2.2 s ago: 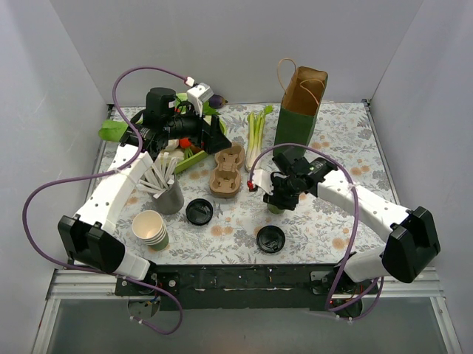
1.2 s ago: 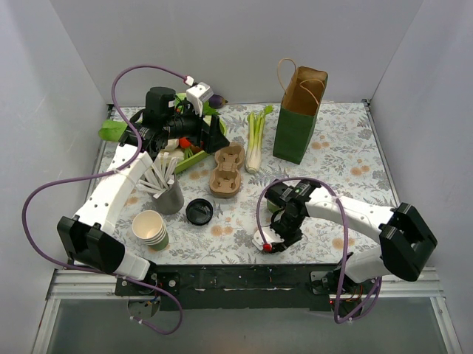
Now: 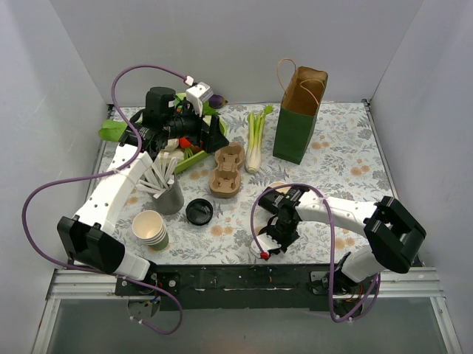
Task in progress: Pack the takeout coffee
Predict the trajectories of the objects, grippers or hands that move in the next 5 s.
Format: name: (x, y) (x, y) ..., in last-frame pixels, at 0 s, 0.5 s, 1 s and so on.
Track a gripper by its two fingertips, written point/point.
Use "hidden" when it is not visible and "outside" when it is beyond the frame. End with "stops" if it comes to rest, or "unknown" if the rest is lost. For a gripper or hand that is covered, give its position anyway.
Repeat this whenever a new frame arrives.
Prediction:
black cup lid: (271, 239) (264, 233) (234, 212) (207, 193) (210, 195) (246, 184) (283, 174) (283, 185) (285, 187) stops
robot's left gripper: (211, 129)/(229, 142) (208, 130)/(227, 144) (186, 129)/(209, 145) (180, 123)/(205, 139) (183, 124)/(207, 140) (205, 110)/(226, 130) (239, 154)/(255, 167) (252, 164)/(266, 176) (266, 171)/(277, 186) (266, 175)/(278, 188) (263, 184)/(274, 196)
robot's right gripper: (281, 249)/(280, 248) (270, 237)/(270, 237) (244, 215)/(244, 215) (205, 198)/(205, 198) (208, 203)/(208, 203) (256, 175)/(256, 175) (289, 169)/(289, 169) (288, 177)/(288, 177) (288, 182)/(288, 182) stops

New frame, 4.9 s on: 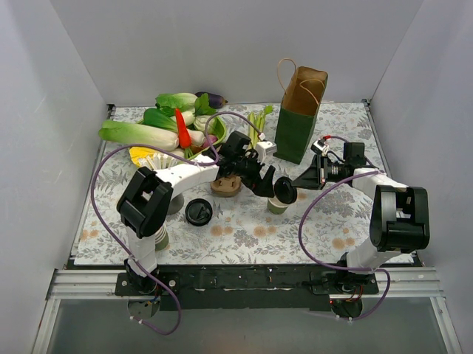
black cup lid: (285, 190) (285, 189) (284, 189) (283, 190) (282, 190) (281, 190) (279, 190) (277, 191) (275, 191) stops
robot's left gripper: (262, 184)/(274, 196) (263, 184)/(274, 196) (265, 187)/(275, 198) (266, 187)/(276, 198) (267, 187)/(277, 197) (267, 188)/(277, 198) (267, 187)/(277, 197) (267, 186)/(277, 197) (264, 187)/(274, 199) (254, 177)/(268, 184) (249, 190)/(263, 191)
robot's right gripper: (291, 183)/(291, 183) (293, 181)/(293, 183) (294, 181)/(294, 183) (294, 184)/(295, 186) (295, 186)/(296, 188) (293, 186)/(294, 187) (292, 188)/(294, 188) (290, 191)/(291, 192) (289, 193)/(291, 193) (286, 186)/(291, 186) (282, 187)/(285, 189)

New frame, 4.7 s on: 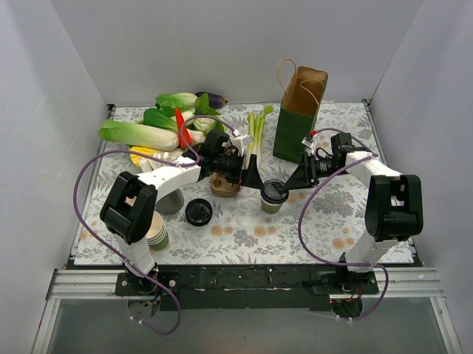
robot's left gripper: (250, 185)/(264, 188) (251, 191)/(264, 191) (251, 194)/(263, 194) (247, 192)/(260, 191) stops
robot's right gripper: (284, 185)/(288, 187) (279, 191)/(282, 192) (278, 189)/(283, 189) (274, 191)/(281, 187) (273, 188)/(281, 183) (271, 188)/(280, 182) (272, 184)/(281, 178) (274, 189)/(280, 184) (274, 189)/(280, 185) (272, 190)/(277, 186) (271, 186)/(277, 182)

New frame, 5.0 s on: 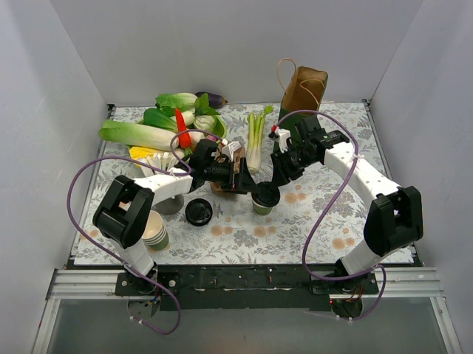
robot's right gripper: (272, 186)/(278, 182) (275, 193)/(282, 190) (274, 193)/(278, 191) (272, 188)/(276, 187) (271, 189)/(275, 187) (270, 184)/(279, 180) (264, 189)/(271, 187) (264, 191)/(268, 191) (265, 193)/(268, 194) stops

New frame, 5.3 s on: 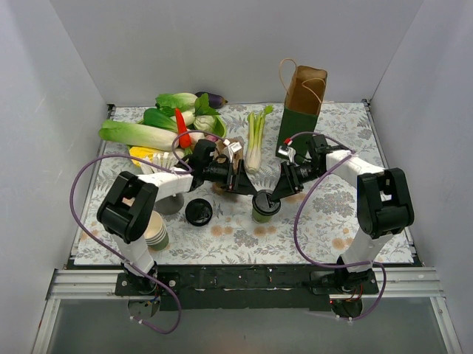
robot's left gripper: (248, 193)/(257, 193) (248, 203)/(257, 202) (251, 208)/(259, 204) (250, 208)/(257, 204) (252, 208)/(258, 204) (253, 207)/(258, 203) (253, 206)/(257, 203) (254, 205)/(259, 202) (254, 202)/(260, 201) (249, 200)/(260, 198) (249, 200)/(259, 198)
robot's right gripper: (270, 198)/(274, 198) (271, 200)/(274, 200) (271, 201)/(275, 201) (271, 201)/(274, 202) (271, 202)/(274, 203) (270, 202)/(273, 203) (270, 202)/(273, 204) (269, 204)/(272, 208) (268, 205)/(274, 204) (273, 202)/(279, 202) (274, 195)/(278, 198)

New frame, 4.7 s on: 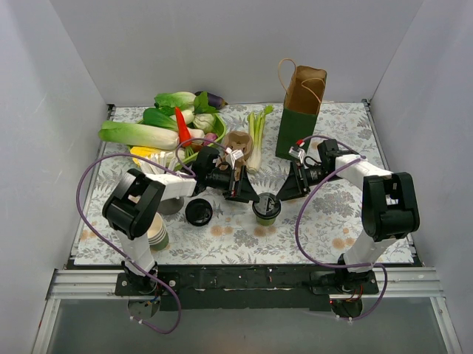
robot's left gripper: (248, 201)/(259, 199) (250, 197)/(260, 194) (251, 201)/(257, 200) (265, 188)/(271, 190) (242, 202)/(249, 207) (252, 214)/(259, 225) (246, 194)/(257, 205) (245, 198)/(254, 203) (254, 187)/(263, 186) stops
robot's right gripper: (275, 197)/(280, 198) (273, 194)/(277, 197) (277, 205)/(280, 208) (282, 193)/(286, 195) (280, 192)/(284, 193) (276, 193)/(279, 195) (278, 197)/(282, 200) (279, 192)/(283, 195) (278, 200)/(282, 204) (275, 201)/(278, 206) (274, 203)/(277, 210)

